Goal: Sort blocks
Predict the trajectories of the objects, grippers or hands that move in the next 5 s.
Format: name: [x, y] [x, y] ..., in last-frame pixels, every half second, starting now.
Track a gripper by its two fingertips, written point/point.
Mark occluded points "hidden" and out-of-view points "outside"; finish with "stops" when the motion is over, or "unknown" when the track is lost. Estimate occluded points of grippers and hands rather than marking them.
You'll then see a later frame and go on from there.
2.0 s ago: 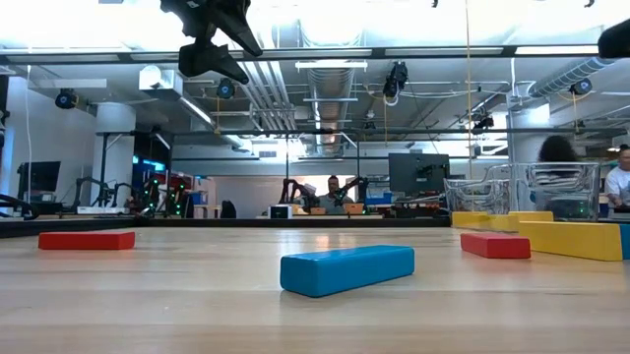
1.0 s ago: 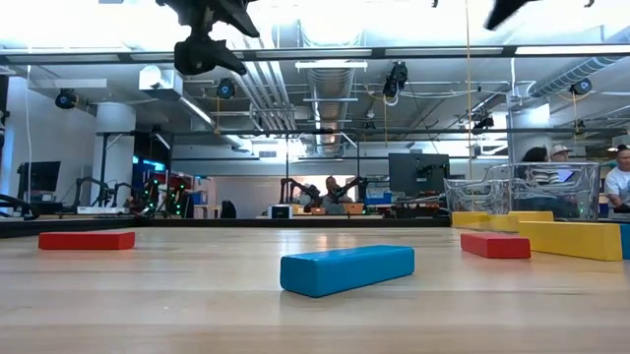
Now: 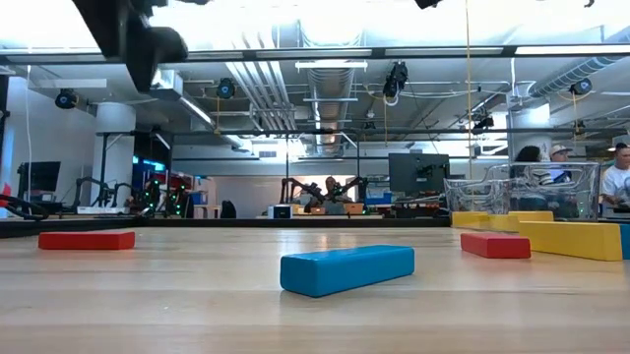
red block: [87, 240] [87, 240] [87, 240] [87, 240] [87, 240] [92, 236] [118, 199] [119, 90] [73, 12] hidden hidden
left gripper: [110, 57]/[144, 91] [97, 155]/[133, 169] [93, 221]/[129, 221] [101, 238]/[138, 234] [108, 251]/[144, 245] [118, 246]/[145, 242] [142, 206]/[166, 207] [142, 86]/[166, 100] [98, 2]/[122, 27] outside outside
right gripper: [422, 8]/[417, 2] [424, 16]/[417, 8] [424, 21]/[417, 12] [425, 23]/[417, 14] [425, 24]/[417, 15] [425, 24]/[417, 15] [425, 24]/[417, 15] [425, 24]/[417, 15] [424, 27]/[416, 18] [421, 30]/[414, 23] [418, 29]/[411, 23]

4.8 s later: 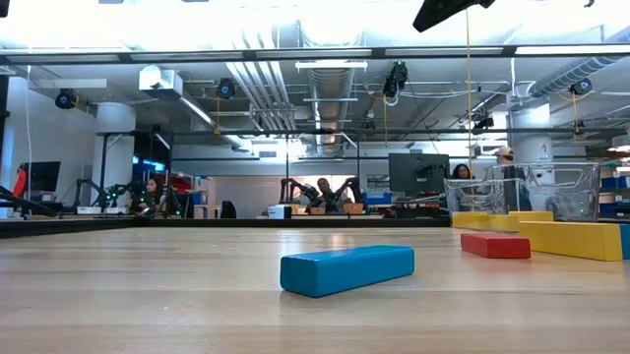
blue block: [348, 269] [348, 269] [348, 269] [348, 269] [348, 269] [348, 269] [348, 269] [348, 269] [350, 269] [354, 268] [363, 201]
left gripper: outside outside [156, 25]/[164, 40] [184, 20]/[194, 49] [210, 0]/[225, 24] [191, 0]/[209, 24] [179, 0]/[198, 10] [177, 0]/[196, 24] stops
right gripper: [420, 31]/[413, 25] outside outside outside outside [307, 22]/[300, 17] [315, 74]/[310, 67] [345, 135]/[323, 138] [371, 233]/[340, 232] [373, 280]/[348, 271] [373, 210]/[352, 208]

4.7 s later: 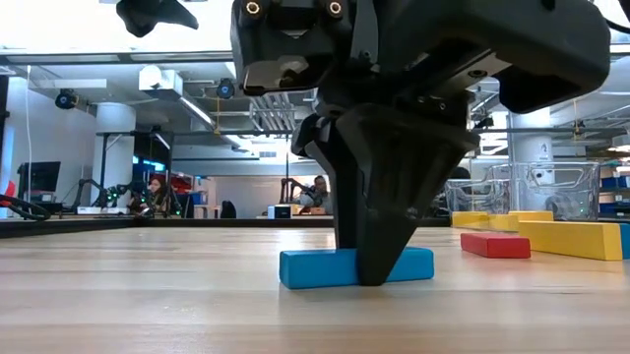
blue block: [356, 267] [367, 156] [413, 76] [513, 41] [602, 24] hidden hidden hidden hidden hidden hidden
left gripper: [178, 0]/[198, 27] [181, 0]/[200, 27] [187, 0]/[205, 23] [196, 0]/[212, 10] [212, 0]/[225, 0] [220, 0]/[233, 2] [222, 0]/[234, 5] [226, 0]/[238, 2] [255, 0]/[262, 0] [300, 0]/[300, 1] [338, 30]/[332, 34]
right gripper: [371, 284]/[348, 274] [375, 161]/[355, 164] [419, 73]/[399, 85] [525, 36]/[500, 54] [619, 18]/[592, 38] outside outside outside outside [488, 5]/[477, 17] outside

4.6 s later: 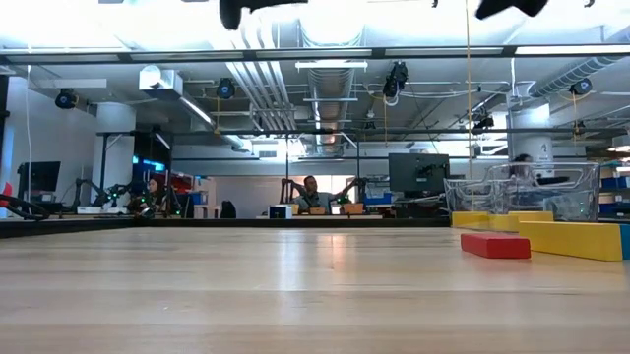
left gripper: [309, 0]/[307, 1] [345, 38]/[339, 42] [381, 75]/[370, 84] [396, 92]/[388, 104] [402, 82]/[393, 100] [417, 91]/[399, 114] [437, 118]/[406, 144] [456, 145]/[413, 175] [478, 176]/[420, 208] [501, 208]/[428, 241] [533, 228]/[447, 250]
right gripper: [488, 5]/[477, 17] outside outside [461, 2]/[450, 20] [466, 1]/[455, 13] [472, 0]/[461, 9] [477, 0]/[465, 10] [481, 0]/[470, 11] stops

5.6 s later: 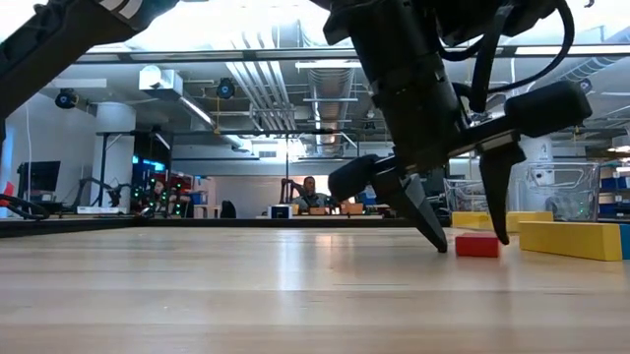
red block: [477, 245] [471, 208] [465, 171] [440, 116] [401, 49] [390, 18] [392, 14] [391, 20] hidden hidden hidden
left gripper: [507, 244]/[444, 252] [489, 209]/[440, 211] [470, 175]/[436, 171] [439, 120]/[414, 118] [399, 51]/[380, 58] [387, 20]/[371, 30] [390, 16]/[374, 28] [388, 20]/[373, 32] [386, 28]/[369, 39] [383, 36]/[364, 45] [380, 43]/[359, 52]
right gripper: [482, 0]/[471, 11] [486, 3]/[475, 16] [489, 7]/[480, 21] [478, 11]/[474, 25] [458, 15]/[460, 28] [437, 9]/[426, 36] [420, 1]/[400, 41] [401, 8]/[389, 30] outside outside outside

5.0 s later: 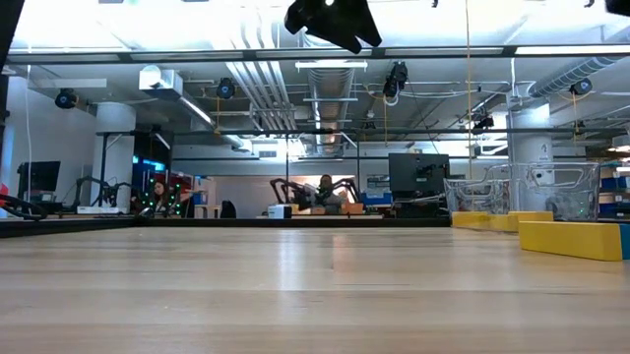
left gripper: [380, 43]/[359, 52] [380, 43]/[359, 52] [383, 42]/[364, 52] [392, 37]/[377, 48] [403, 32]/[392, 42] [413, 27]/[407, 36] outside outside outside outside outside
right gripper: outside outside outside outside outside [528, 42]/[522, 39] [537, 94]/[528, 88] [546, 155]/[534, 149] [544, 215]/[526, 208] [536, 209]/[525, 199] [534, 219]/[527, 211]

